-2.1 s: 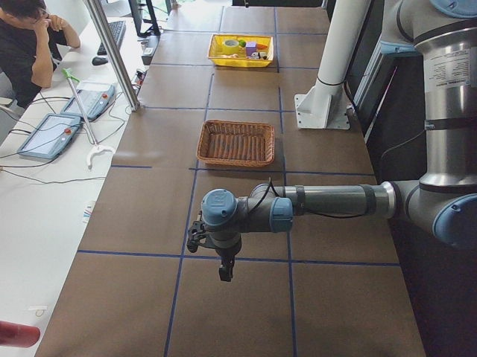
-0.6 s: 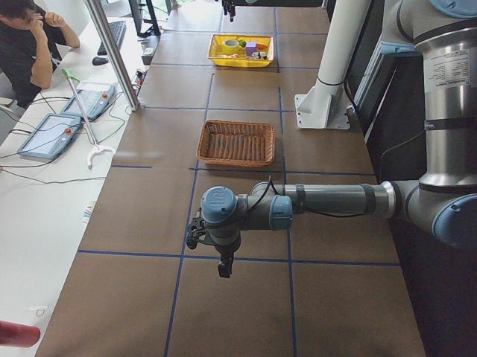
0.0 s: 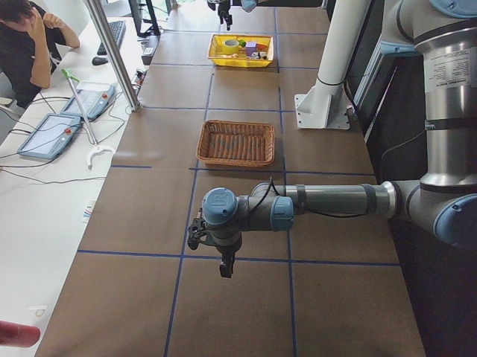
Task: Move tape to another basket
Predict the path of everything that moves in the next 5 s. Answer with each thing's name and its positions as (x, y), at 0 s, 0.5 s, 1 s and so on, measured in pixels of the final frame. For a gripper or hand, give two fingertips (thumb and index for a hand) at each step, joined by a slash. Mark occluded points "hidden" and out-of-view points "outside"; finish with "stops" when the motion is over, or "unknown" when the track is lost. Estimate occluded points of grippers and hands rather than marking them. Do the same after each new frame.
yellow tape roll: (230, 47) (230, 47) (230, 47) (230, 47) (230, 47) (228, 45) (224, 40) (220, 35) (215, 31) (213, 33) (219, 36)
robot's left gripper: (230, 272)/(235, 245) (230, 272)/(235, 245) (230, 272)/(235, 245) (231, 272)/(236, 246) (231, 273)/(236, 246) (231, 273)/(236, 246) (230, 271)/(235, 244) (210, 256)/(219, 230) (188, 232)/(200, 209) (189, 203)/(198, 181) (203, 168)/(207, 146)
robot's right gripper: (232, 35)/(226, 29) (232, 42)/(225, 36) (233, 46)/(227, 40) (233, 49)/(227, 43) (232, 50)/(228, 47) (231, 50)/(230, 48) (226, 42)/(225, 41) (222, 35)/(221, 34) (218, 33)/(218, 32) (216, 39)/(216, 38) (220, 45)/(220, 45)

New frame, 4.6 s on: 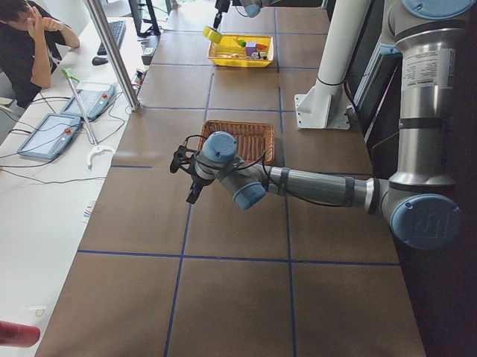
yellow tape roll: (212, 34) (222, 37) (232, 38) (244, 35) (256, 31) (267, 29) (272, 30) (275, 32) stops
human hand on the left: (28, 19)/(33, 7) (24, 24)/(34, 8) (22, 26)/(34, 8) (22, 26)/(33, 9) (22, 25)/(33, 10) (21, 24)/(32, 10) (16, 25)/(30, 7) (15, 24)/(28, 7) (15, 22)/(26, 8) (21, 21)/(29, 9) (26, 19)/(31, 11)
robot's left gripper: (192, 195)/(200, 173) (208, 154)/(211, 132) (228, 111)/(230, 89) (243, 83)/(244, 61) (256, 58)/(255, 36) (268, 42)/(266, 21) (275, 37)/(273, 16) (277, 34)/(275, 14) (277, 31)/(274, 11) (277, 30)/(274, 10) (279, 27)/(276, 14)
robot's right gripper: (217, 40)/(217, 40) (222, 46)/(222, 46) (234, 47)/(233, 48) (251, 48)/(250, 50) (262, 44)/(261, 47) (270, 42)/(269, 45) (274, 44)/(273, 48) (275, 45)/(274, 48) (278, 47)/(277, 50) stops

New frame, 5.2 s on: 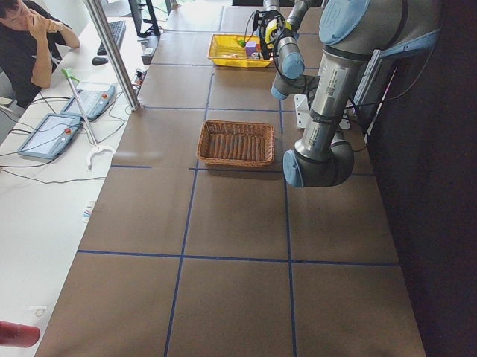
yellow tape roll: (279, 32) (280, 31) (281, 29) (277, 29) (269, 37) (256, 60) (244, 82) (239, 108) (237, 132) (238, 138) (238, 143)
human hand on the left: (28, 19)/(32, 11) (38, 19)/(42, 16) (47, 19)/(51, 20) (50, 20)/(56, 24) (47, 21)/(56, 24) (33, 23)/(47, 17) (19, 24)/(38, 10) (13, 24)/(34, 7) (9, 24)/(33, 7) (13, 23)/(32, 8) (17, 22)/(31, 9)
robot's left gripper: (278, 24)/(277, 17) (279, 22)/(278, 17) (279, 20)/(278, 16) (279, 16)/(278, 11) (266, 26)/(266, 22) (253, 50)/(253, 45) (242, 77)/(241, 73) (236, 106)/(236, 102) (236, 132)/(236, 128) (238, 142)/(239, 135) (236, 139)/(242, 126)
robot's right gripper: (279, 47)/(278, 50) (279, 44)/(277, 52) (280, 37)/(276, 54) (281, 34)/(277, 51) (273, 33)/(269, 48) (247, 32)/(247, 41) (235, 37)/(236, 39) (231, 38)/(230, 35) (233, 24)/(230, 18) (237, 18)/(233, 13) (240, 17)/(235, 12)

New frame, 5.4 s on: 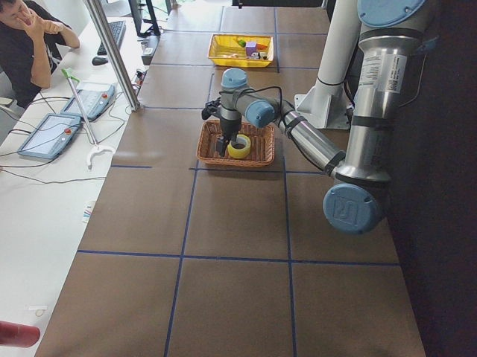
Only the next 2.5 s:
robot's left gripper: (223, 155)/(233, 142) (200, 216)/(213, 196) (224, 265)/(229, 238) (225, 263)/(231, 236) (235, 267)/(239, 239) (238, 268)/(242, 241)

